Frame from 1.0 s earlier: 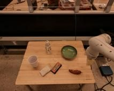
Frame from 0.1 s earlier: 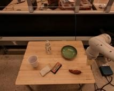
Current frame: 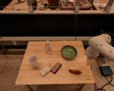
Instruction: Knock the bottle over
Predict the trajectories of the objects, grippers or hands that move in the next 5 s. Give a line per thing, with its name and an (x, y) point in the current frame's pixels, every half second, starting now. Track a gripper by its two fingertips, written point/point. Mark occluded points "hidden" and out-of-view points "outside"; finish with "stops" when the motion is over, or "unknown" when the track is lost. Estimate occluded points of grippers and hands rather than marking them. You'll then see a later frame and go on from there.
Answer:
small white patterned bottle: (48, 47) (48, 47) (48, 47) (48, 47) (48, 47) (48, 47) (48, 47) (48, 47) (48, 47) (47, 50) (45, 55)
robot's right gripper: (87, 64)/(85, 54) (87, 64)/(85, 54) (87, 64)/(85, 53) (76, 52)/(74, 43) (65, 42)/(63, 34) (61, 35)/(61, 33) (57, 35)/(57, 34) (49, 38)/(49, 38) (46, 38)/(46, 38) (47, 44)/(46, 43) (50, 52)/(48, 50)

